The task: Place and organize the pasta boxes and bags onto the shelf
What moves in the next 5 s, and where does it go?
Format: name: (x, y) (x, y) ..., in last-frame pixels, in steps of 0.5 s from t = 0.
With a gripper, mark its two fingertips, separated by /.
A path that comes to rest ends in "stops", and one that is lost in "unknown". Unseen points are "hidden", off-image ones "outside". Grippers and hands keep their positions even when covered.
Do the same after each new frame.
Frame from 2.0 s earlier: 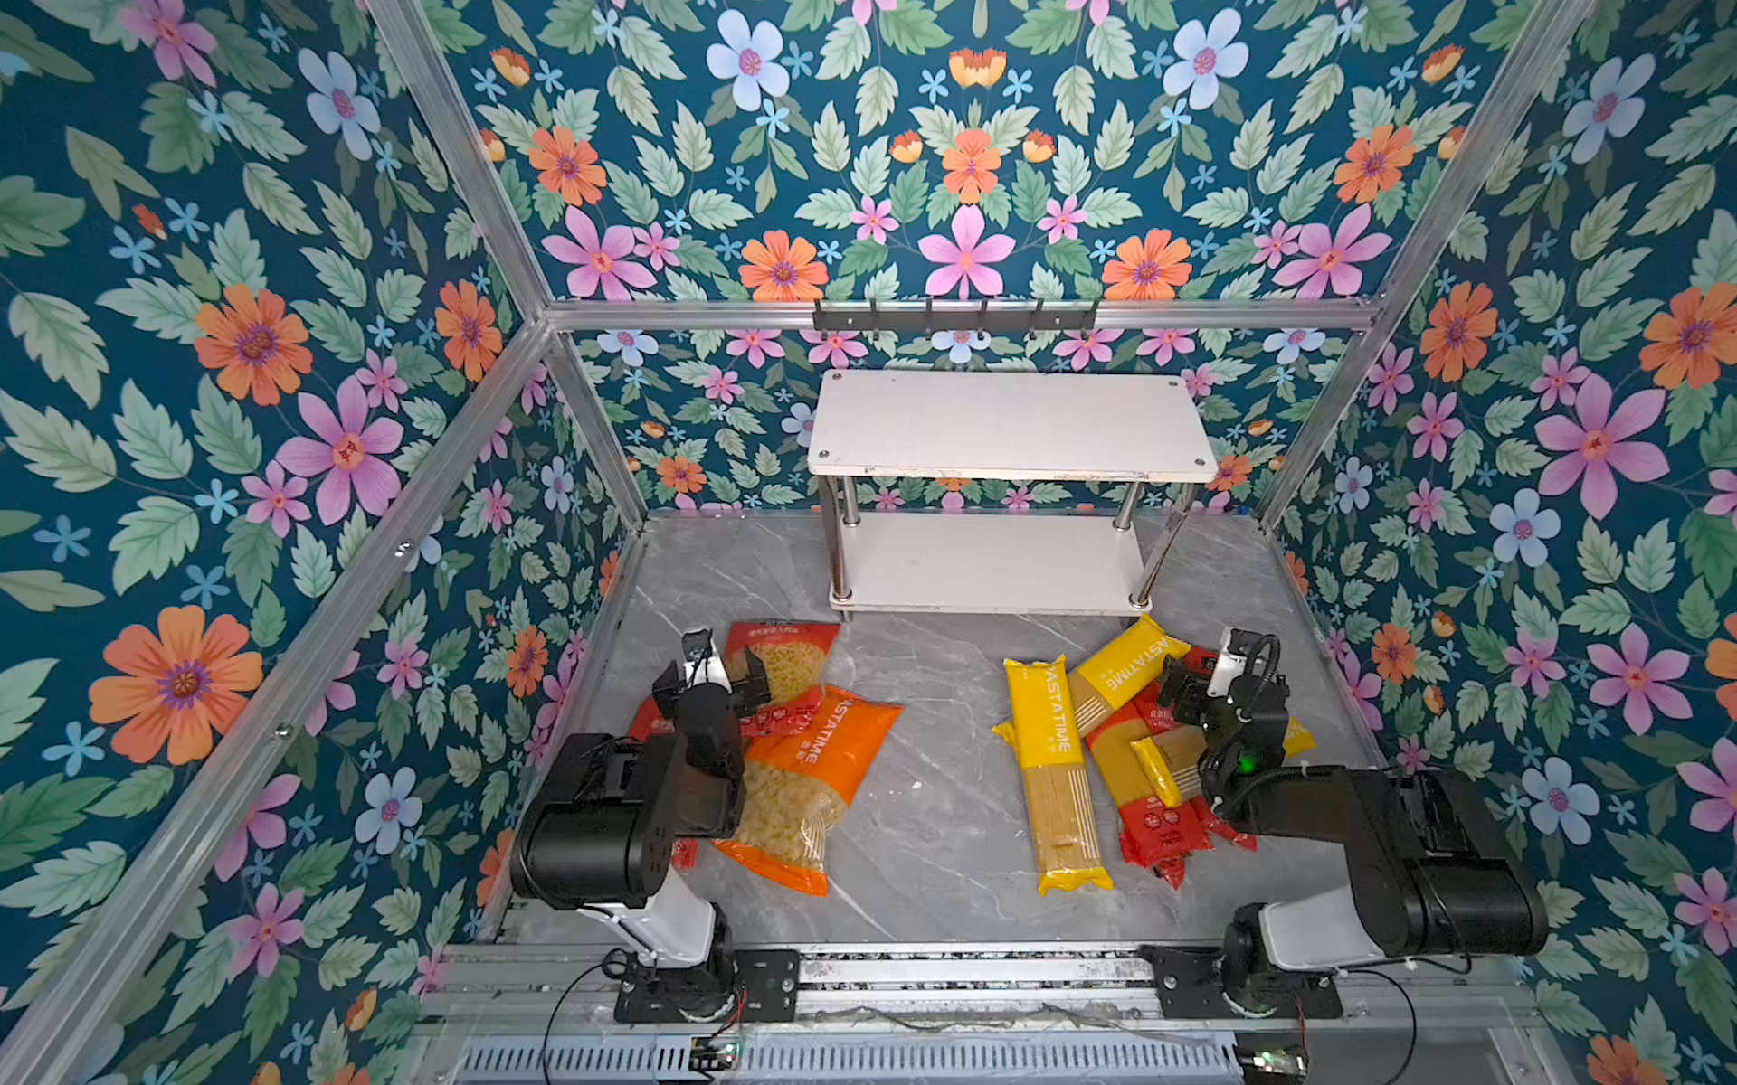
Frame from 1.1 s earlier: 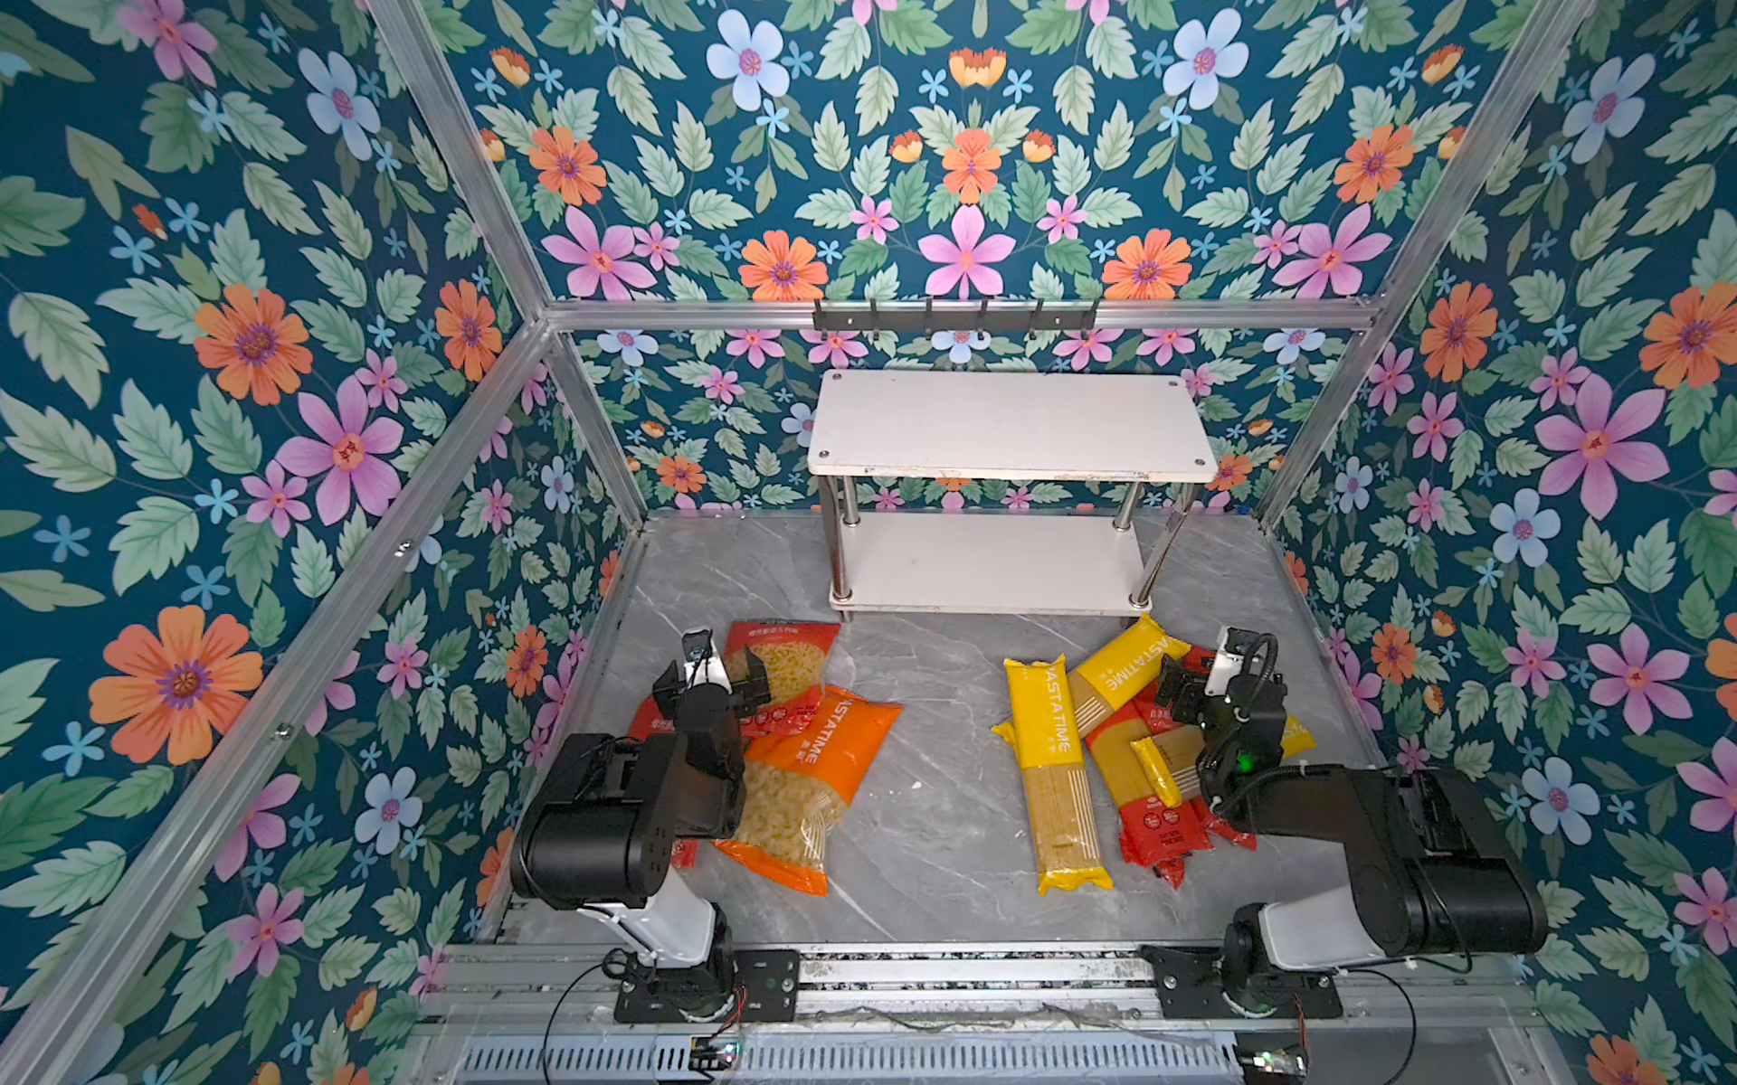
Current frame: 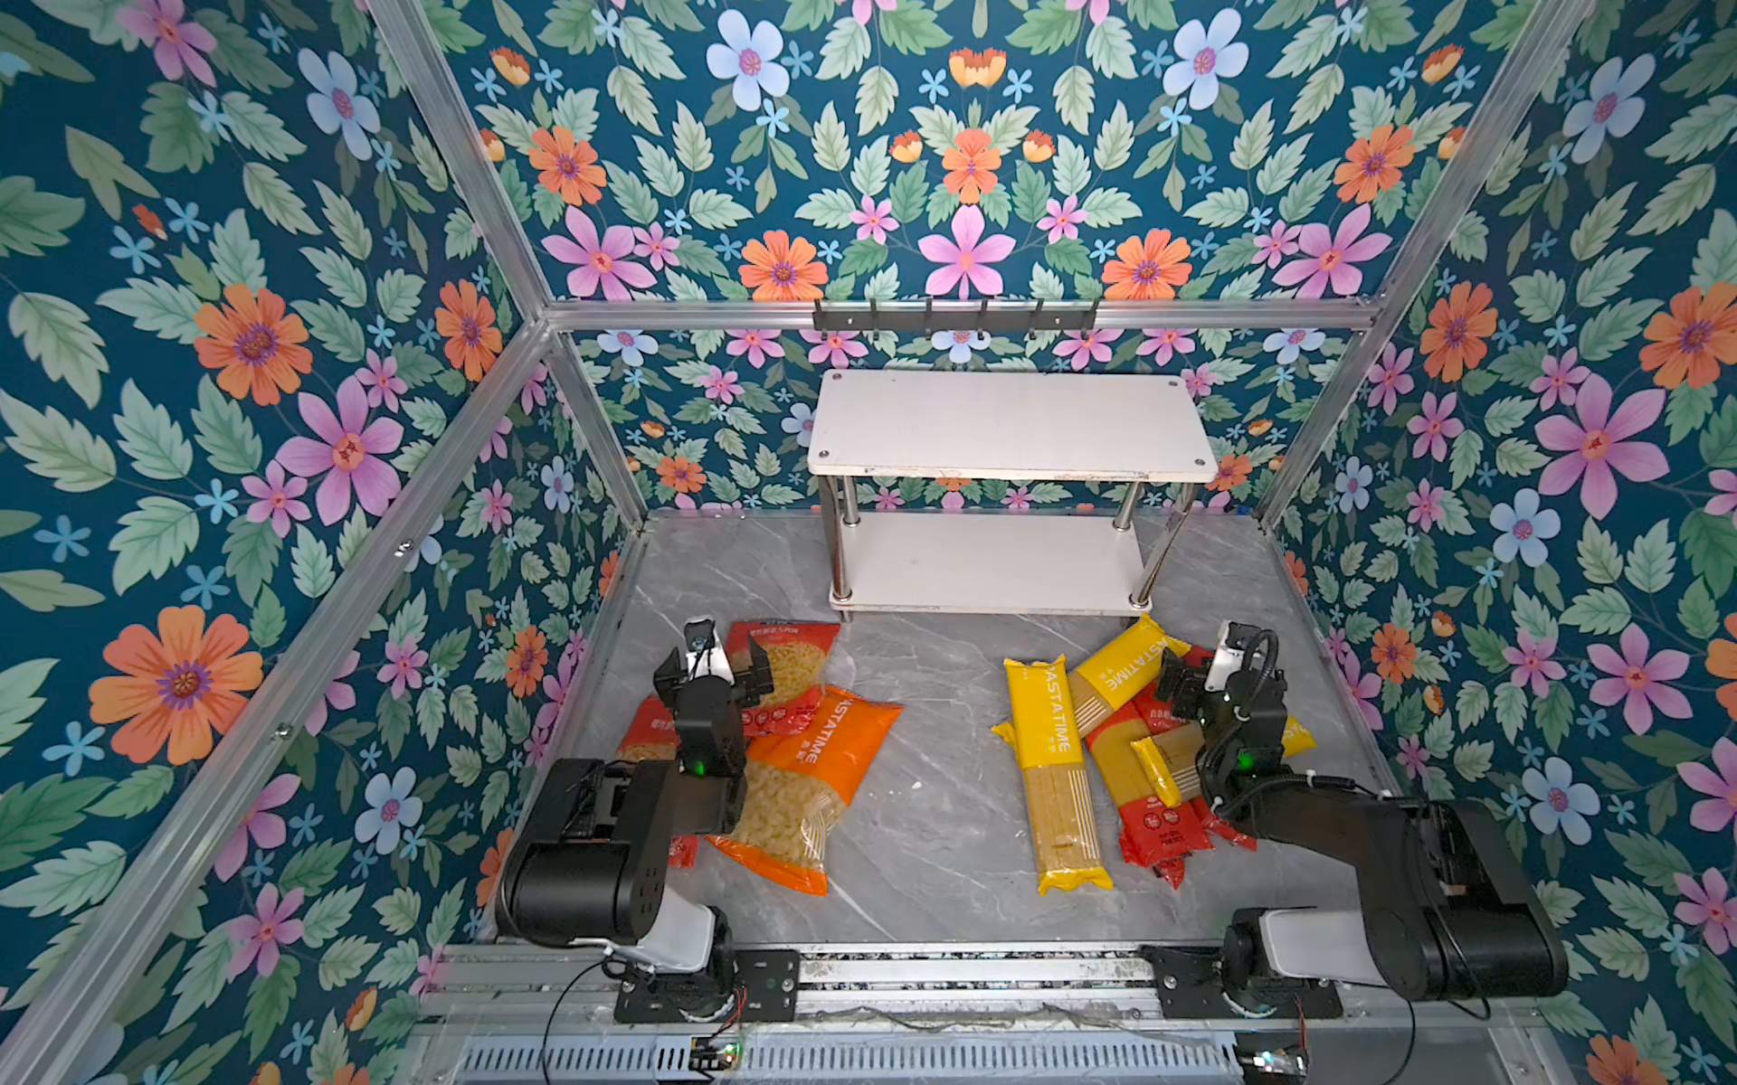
yellow spaghetti bag: (1053, 770) (1053, 770) (1053, 770) (1053, 770) (1050, 771) (1034, 776) (1020, 770) (1010, 746) (999, 711) (980, 678) (947, 659)
robot's left gripper: (677, 652)/(745, 640) (652, 651)/(718, 617) (771, 644)/(814, 629) (952, 720)/(987, 711) (993, 731)/(1022, 721) (999, 734)/(1017, 728) (950, 663)/(979, 657) (921, 676)/(954, 669) (908, 665)/(939, 649) (928, 665)/(948, 644) (938, 634)/(950, 619)
robot's right gripper: (1169, 653)/(1235, 665) (1193, 622)/(1251, 652) (1108, 694)/(1140, 709) (1072, 768)/(1092, 778) (1053, 786)/(1083, 800) (1030, 787)/(1052, 799) (1033, 784)/(1038, 786) (1021, 749)/(1023, 749) (1010, 707)/(1010, 708) (988, 677)/(989, 678) (959, 654)/(960, 655)

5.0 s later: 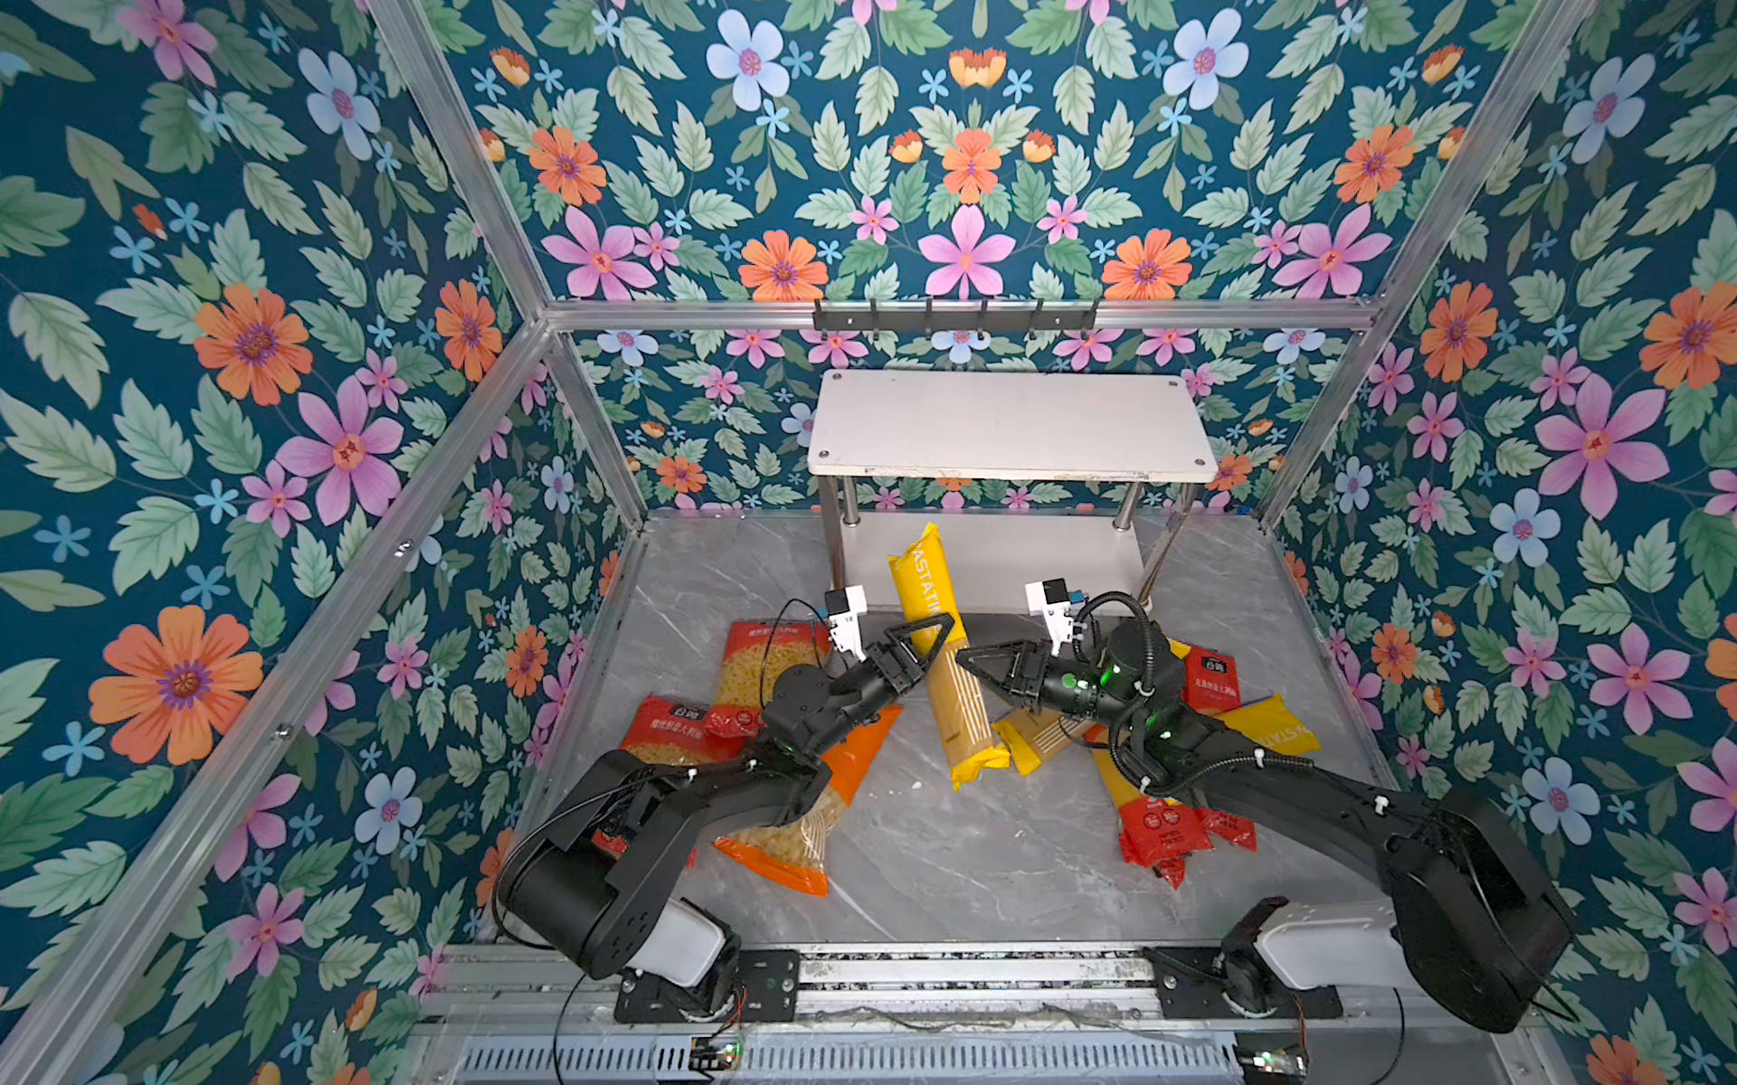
yellow spaghetti bag: (947, 659) (947, 641) (938, 599) (923, 508) (883, 445) (881, 432) (884, 429) (871, 421) (850, 410) stops
robot's left gripper: (938, 634)/(950, 619) (943, 603)/(947, 599) (931, 558)/(937, 553) (891, 487)/(905, 471) (776, 466)/(796, 435) (778, 491)/(796, 450) (855, 486)/(867, 455) (849, 459)/(850, 458) (836, 439)/(837, 435) (815, 464)/(825, 429) (824, 607)/(859, 587)
robot's right gripper: (959, 654)/(960, 655) (962, 643)/(963, 648) (940, 677)/(959, 677) (911, 622)/(918, 622) (867, 494)/(871, 503) (853, 458)/(862, 486) (896, 489)/(908, 526) (967, 565)/(988, 592) (982, 588)/(1009, 611) (984, 594)/(1012, 617) (1051, 712)/(1081, 738)

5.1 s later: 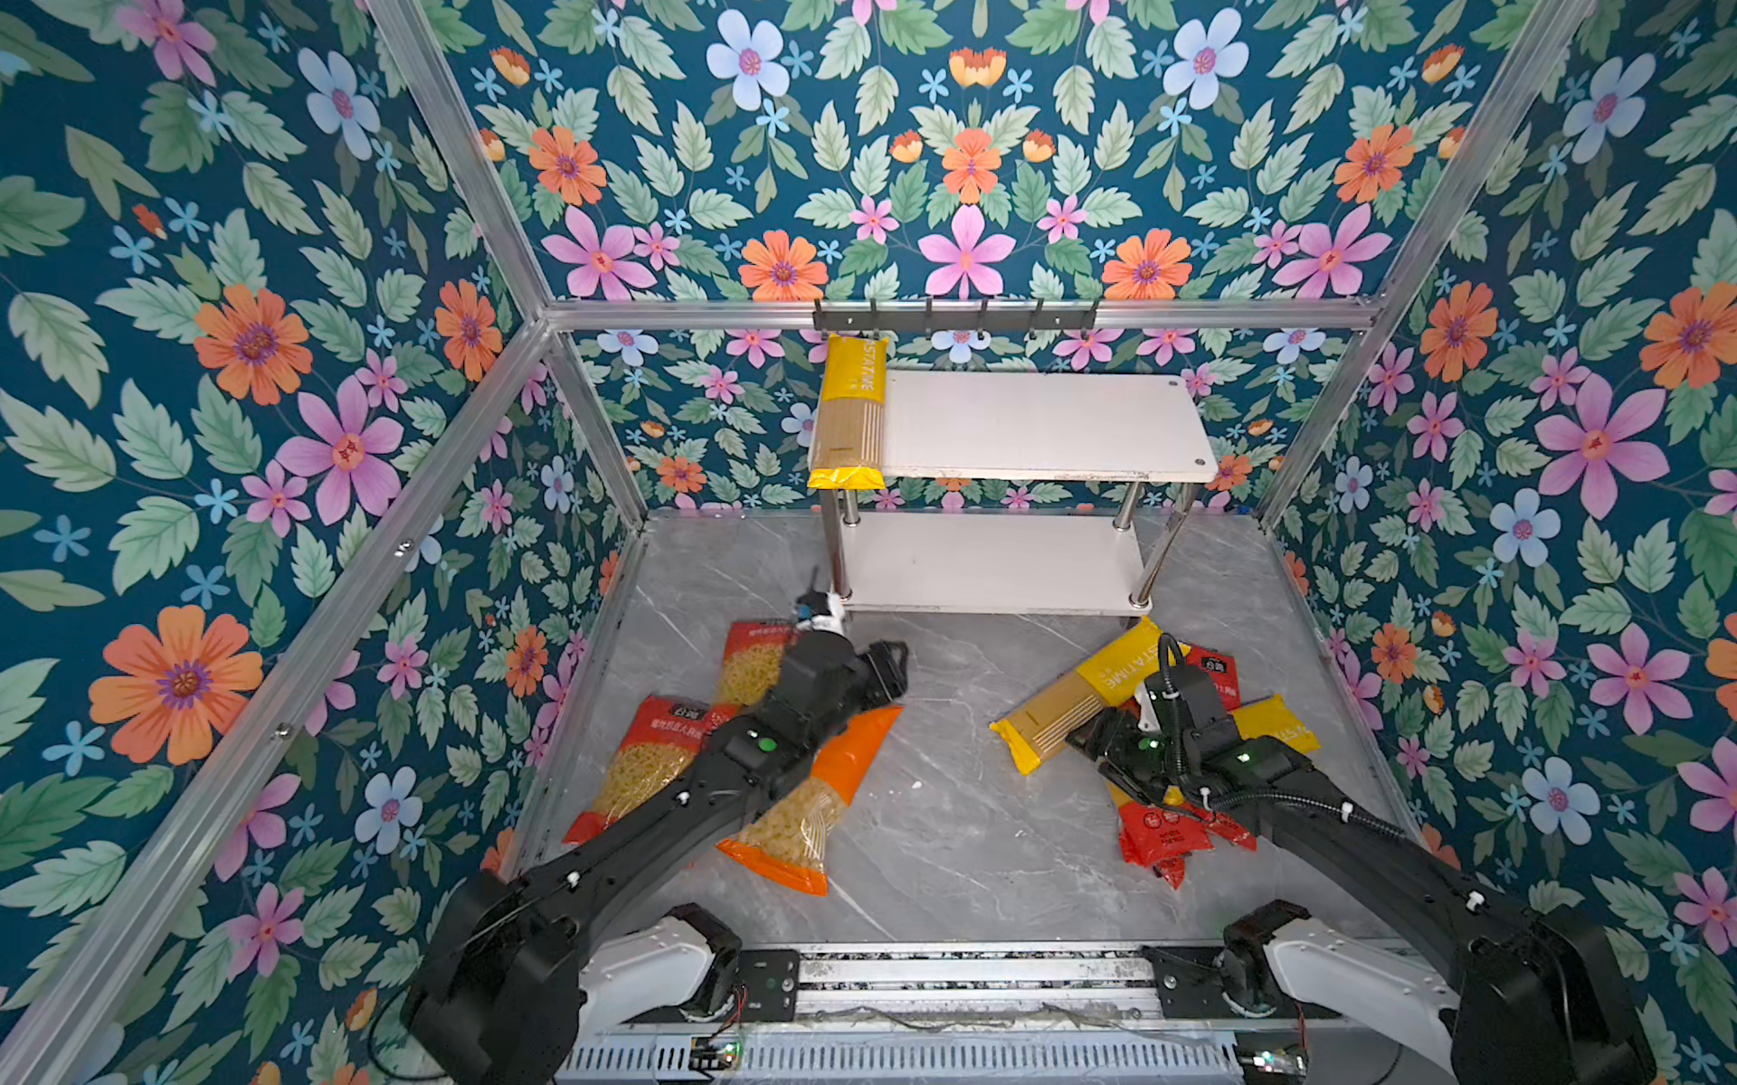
yellow spaghetti bag: (1091, 692) (1091, 692) (1087, 691) (1061, 685) (1017, 668) (985, 645) (984, 611) (987, 561) (985, 533) (983, 494) (981, 426)
robot's left gripper: (864, 660)/(903, 646) (964, 692)/(1008, 695) (959, 679)/(1001, 679) (965, 631)/(1004, 634) (939, 623)/(976, 638) (968, 621)/(989, 641) (995, 600)/(1000, 604) (991, 528)/(995, 528) (989, 515)/(992, 513) (950, 487)/(965, 470) (834, 528)/(858, 508)
robot's right gripper: (1067, 738)/(1098, 766) (1054, 723)/(1083, 757) (1048, 707)/(1061, 727) (1042, 722)/(1048, 728) (993, 723)/(999, 719) (969, 705)/(971, 699) (980, 703)/(987, 688) (1009, 680)/(1017, 671) (1015, 621)/(1017, 622) (1006, 571)/(1006, 573) (984, 478)/(984, 486)

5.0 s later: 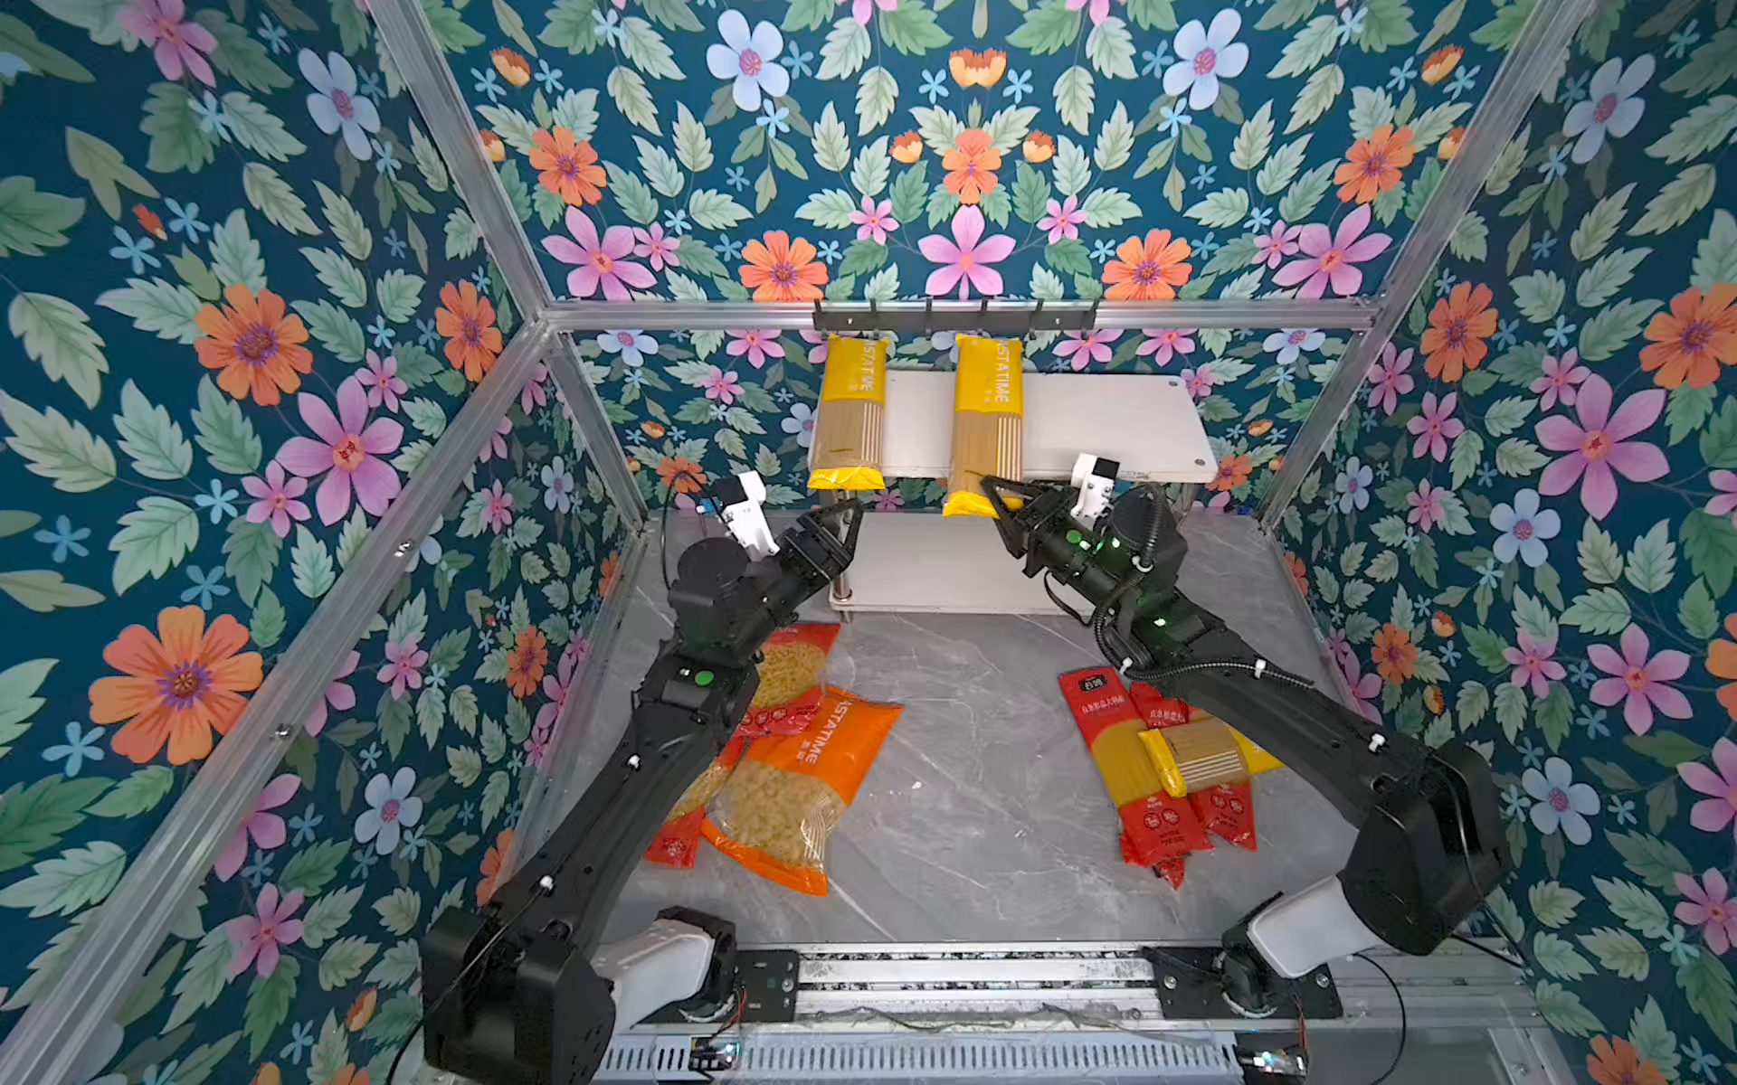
yellow spaghetti bag: (985, 426) (923, 429) stops
yellow spaghetti bag: (1235, 746) (1235, 746) (1235, 746) (1235, 746) (1235, 746) (1235, 746) (1234, 746) (1232, 746) (1233, 743) (1227, 726) (1186, 666)
robot's left gripper: (838, 524)/(862, 503) (813, 566)/(842, 546) (817, 576)/(845, 556) (820, 577)/(847, 558) (917, 636)/(957, 635) (1037, 702)/(1077, 710) (1054, 705)/(1094, 716) (1049, 709)/(1088, 720) (1045, 709)/(1085, 720) (1034, 695)/(1074, 704) (987, 642)/(1028, 646)
robot's right gripper: (989, 480)/(989, 486) (929, 470)/(930, 478) (921, 459)/(922, 467) (933, 453)/(938, 487) (1037, 623)/(1056, 649) (1146, 732)/(1184, 763) (1203, 750)/(1224, 800) (1203, 740)/(1212, 783) (1209, 749)/(1212, 767) (1213, 746)/(1215, 752) (1177, 690)/(1181, 693)

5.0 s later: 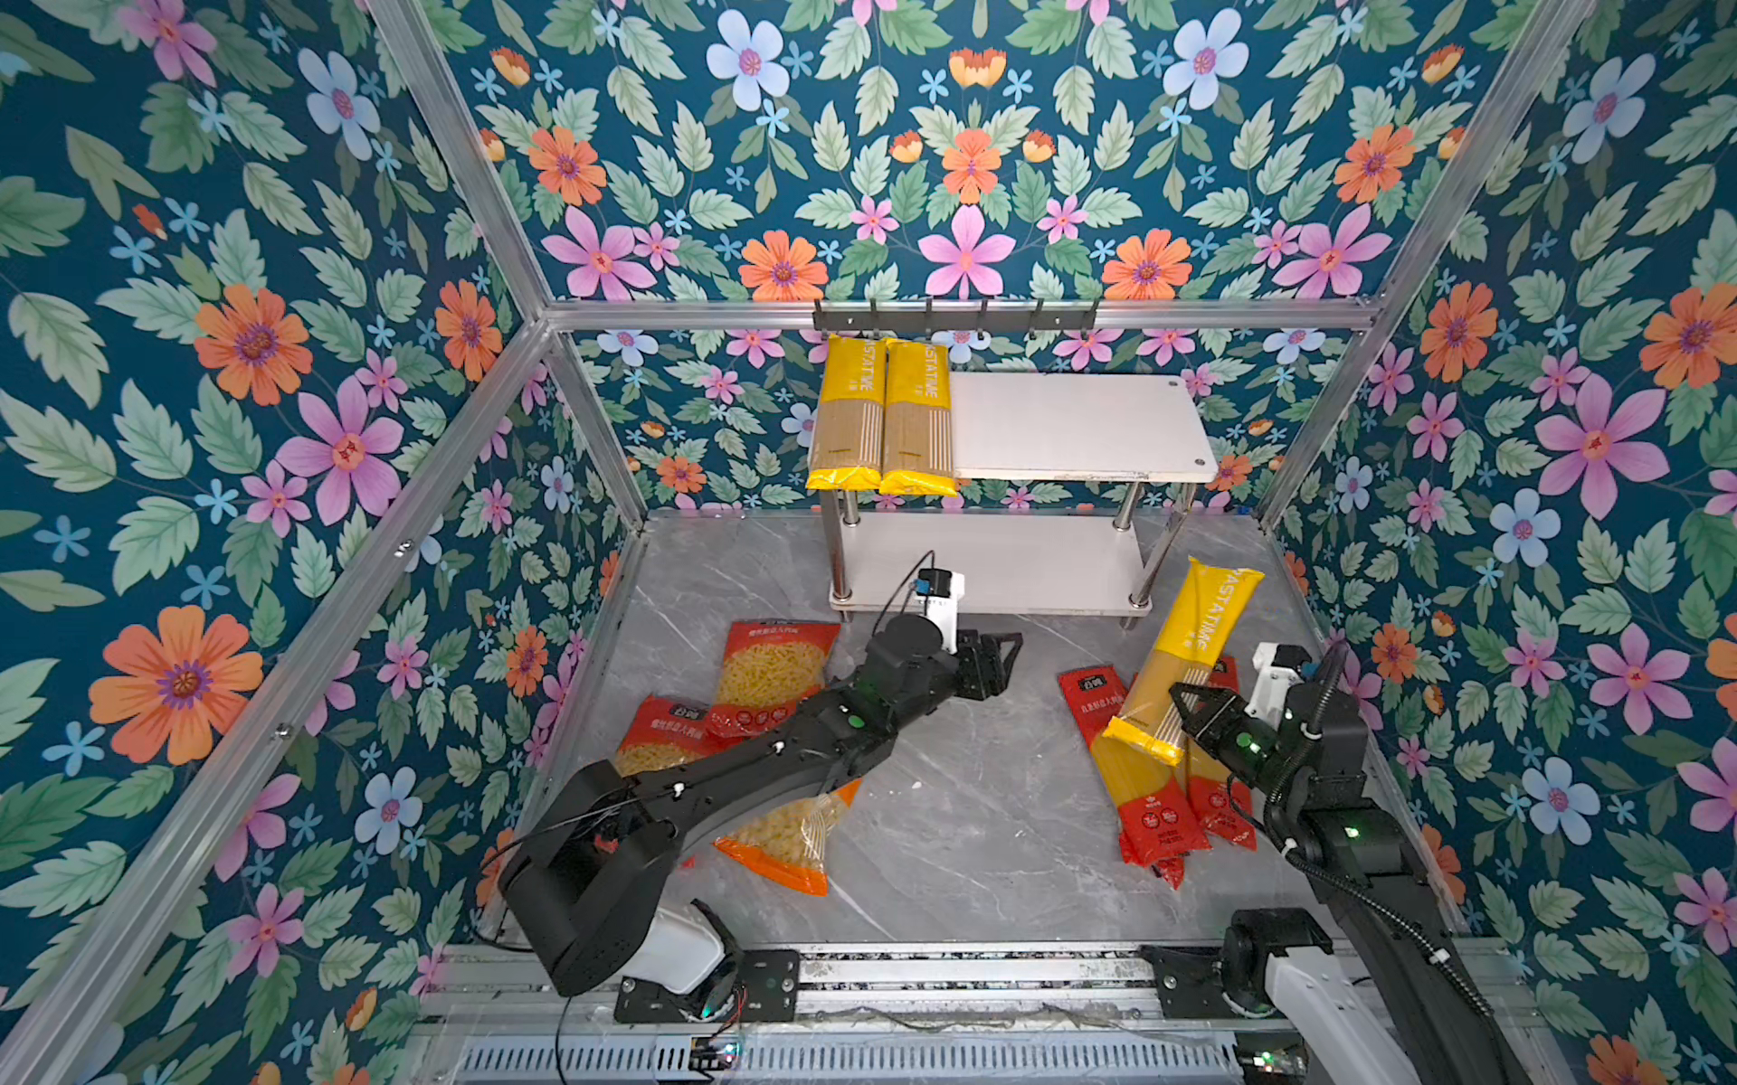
yellow spaghetti bag: (1183, 662) (1081, 638) (1002, 624) (999, 619) (997, 577) (996, 551) (1008, 511) (1033, 443) (987, 418) stops
robot's left gripper: (981, 637)/(1021, 641) (980, 622)/(1017, 628) (999, 626)/(1020, 633) (1008, 619)/(1014, 621) (1007, 569)/(1011, 570) (1019, 556)/(1022, 556) (979, 540)/(997, 539) (904, 599)/(932, 592) (898, 615)/(928, 607) (899, 616)/(928, 609) (956, 638)/(989, 639)
robot's right gripper: (1173, 687)/(1177, 690) (1071, 690)/(1074, 689) (1016, 668)/(1018, 666) (1007, 663)/(1012, 658) (1021, 687)/(1027, 680) (1019, 641)/(1018, 638) (1022, 601)/(1021, 601) (1046, 485)/(1047, 492) (992, 457)/(992, 466) (985, 445)/(988, 469) (1047, 505)/(1051, 535)

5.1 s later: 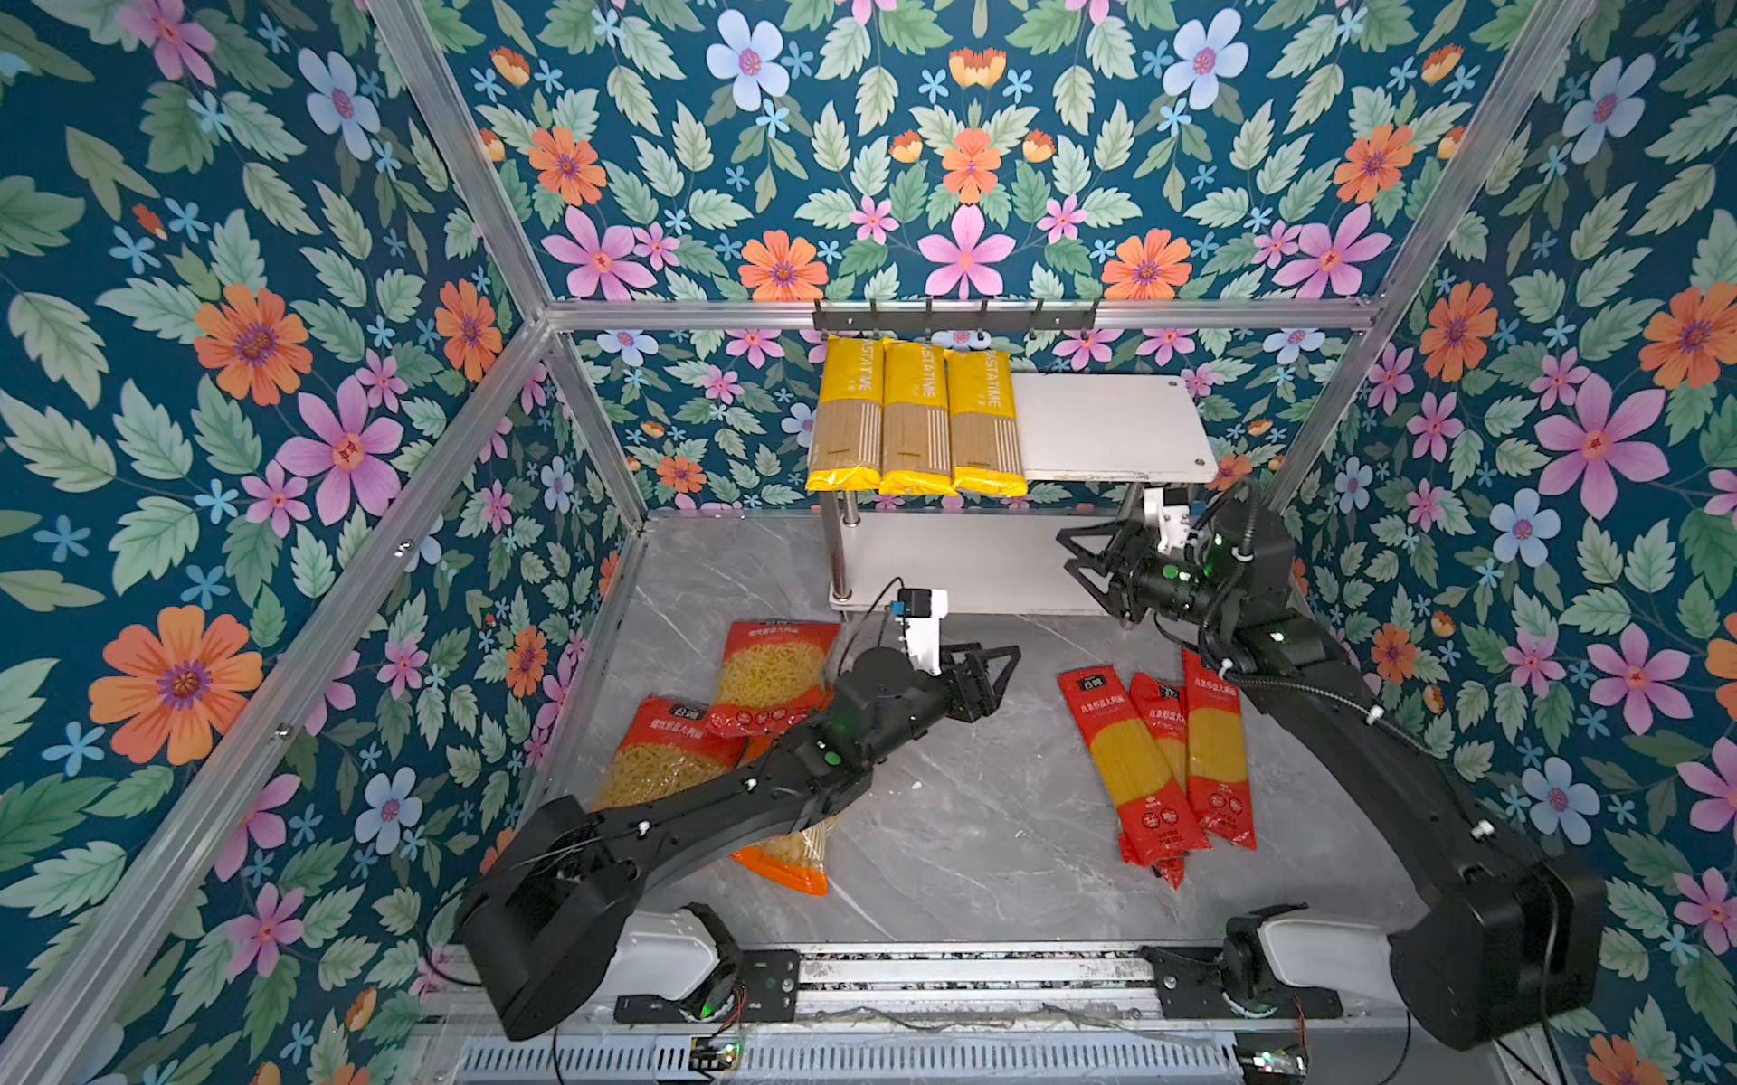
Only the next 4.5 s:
red spaghetti bag: (1132, 765) (1132, 765) (1132, 765) (1115, 765) (1099, 765) (1086, 762) stops
robot's left gripper: (980, 647)/(1016, 651) (1034, 720)/(1069, 718) (1052, 735)/(1088, 727) (1046, 736)/(1072, 724) (1033, 737)/(1057, 725) (1029, 735)/(1050, 725) (1036, 738)/(1055, 729) (1046, 724)/(1067, 717) (1033, 704)/(1057, 701) (1032, 689)/(1057, 688)
robot's right gripper: (1061, 533)/(1068, 561) (1114, 709)/(1143, 729) (1136, 746)/(1168, 767) (1104, 758)/(1134, 780) (1110, 756)/(1136, 776) (1093, 759)/(1110, 772) (1096, 760)/(1118, 777) (1096, 761)/(1103, 766) (1095, 754)/(1098, 756) (1089, 750)/(1092, 752)

